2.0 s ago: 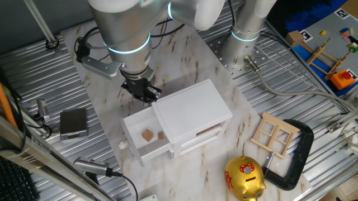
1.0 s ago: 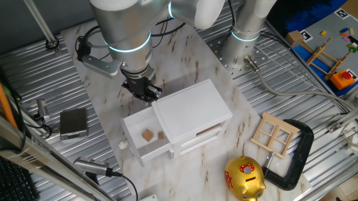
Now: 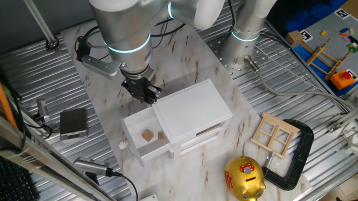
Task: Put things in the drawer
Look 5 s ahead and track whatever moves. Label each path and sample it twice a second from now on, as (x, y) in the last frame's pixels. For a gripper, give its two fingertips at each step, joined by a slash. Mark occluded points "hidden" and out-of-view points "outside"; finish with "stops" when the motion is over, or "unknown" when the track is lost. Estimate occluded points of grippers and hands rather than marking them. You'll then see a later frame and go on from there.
white drawer with white knob: (158, 131) (158, 131) (158, 131) (158, 131) (158, 131) (158, 131) (158, 131) (158, 131) (161, 128) (167, 125) (173, 122)
small wooden block: (148, 135) (148, 135) (148, 135) (148, 135) (148, 135) (148, 135) (148, 135) (148, 135) (150, 133) (157, 130) (162, 128)
gripper: (148, 104)/(143, 101) (148, 103)/(143, 101) (144, 104)/(141, 102) (125, 111)/(125, 111) (115, 118)/(115, 118) (115, 124)/(115, 124) (116, 129)/(116, 129) (118, 130)/(118, 130) (122, 128)/(122, 128) (129, 126)/(129, 126) (136, 124)/(136, 124)

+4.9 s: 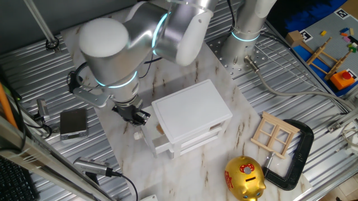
white drawer with white knob: (172, 123) (178, 121) (183, 119) (187, 117) stops
gripper: (136, 124)/(136, 124) (142, 122)/(142, 122) (147, 120)/(147, 120) (153, 118)/(153, 118) (154, 118)/(154, 118) (152, 117)/(152, 117) (144, 110)/(144, 110) (143, 94)/(143, 94) (142, 93)/(142, 93) (142, 91)/(142, 91) (128, 82)/(128, 82)

